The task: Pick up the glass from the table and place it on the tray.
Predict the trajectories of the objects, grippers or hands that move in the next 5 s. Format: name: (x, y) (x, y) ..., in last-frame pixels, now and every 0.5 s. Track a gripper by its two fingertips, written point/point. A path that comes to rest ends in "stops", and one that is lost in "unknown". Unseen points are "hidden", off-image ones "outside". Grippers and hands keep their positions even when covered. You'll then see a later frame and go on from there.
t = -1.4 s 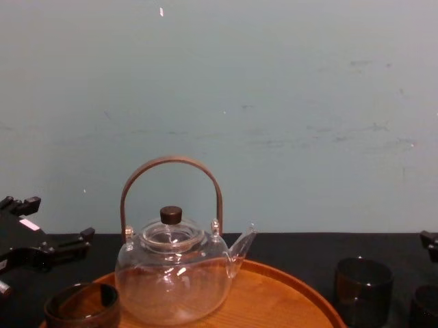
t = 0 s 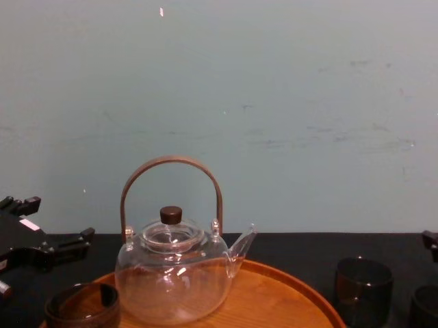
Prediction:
right gripper: (425, 238)/(437, 219) outside outside outside outside outside (430, 320)/(437, 295) (424, 324)/(437, 298) (418, 324)/(437, 298) (410, 323)/(437, 298) (406, 322)/(437, 298)

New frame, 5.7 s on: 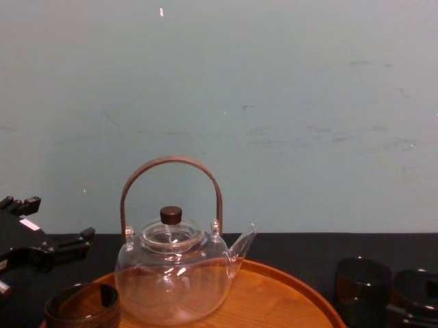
dark smoked glass: (421, 304) (359, 308) (315, 314) (270, 320) (250, 323) (243, 325) stops
right gripper: (388, 314)/(429, 288) (323, 321)/(372, 291) (281, 324)/(326, 299) (240, 327)/(280, 308) (222, 327)/(260, 318) (215, 327)/(250, 326) (212, 327)/(248, 327) (214, 327)/(251, 326) (230, 327)/(273, 309) (290, 324)/(335, 288) (365, 316)/(410, 280)

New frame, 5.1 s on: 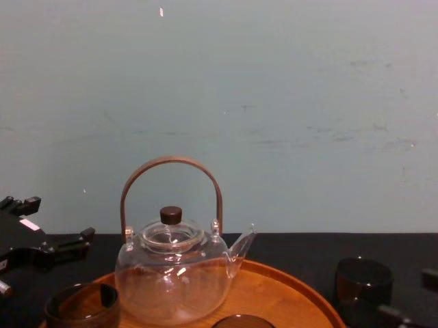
right gripper: (380, 315)/(424, 279) (412, 296)/(437, 268) (393, 290)/(430, 266) (368, 293)/(411, 271) (353, 293)/(393, 271) (345, 293)/(384, 270) (339, 295)/(378, 271) (332, 296)/(371, 273) stops

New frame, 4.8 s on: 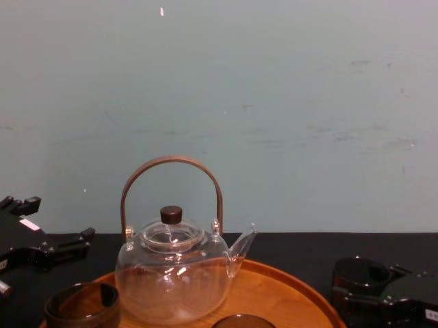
dark smoked glass: (360, 292) (360, 292) (360, 292) (358, 284) (342, 265) (312, 261) (280, 280) (267, 288) stops
right gripper: (333, 295)/(370, 273) (333, 295)/(370, 273) (333, 295)/(370, 273) (331, 286)/(368, 264) (316, 266)/(352, 245) (286, 263)/(321, 240) (255, 284)/(289, 259) (244, 289)/(278, 262) (246, 283)/(283, 255) (291, 272)/(330, 246) (347, 259)/(387, 237)

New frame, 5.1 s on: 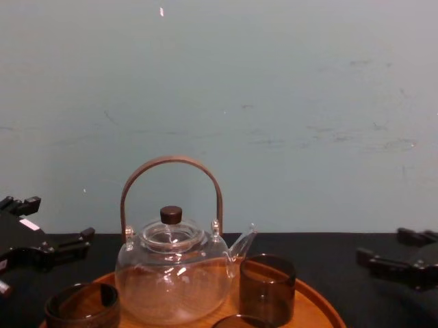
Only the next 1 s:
right gripper: (359, 256)/(399, 235) (375, 255)/(416, 237) (375, 254)/(416, 236)

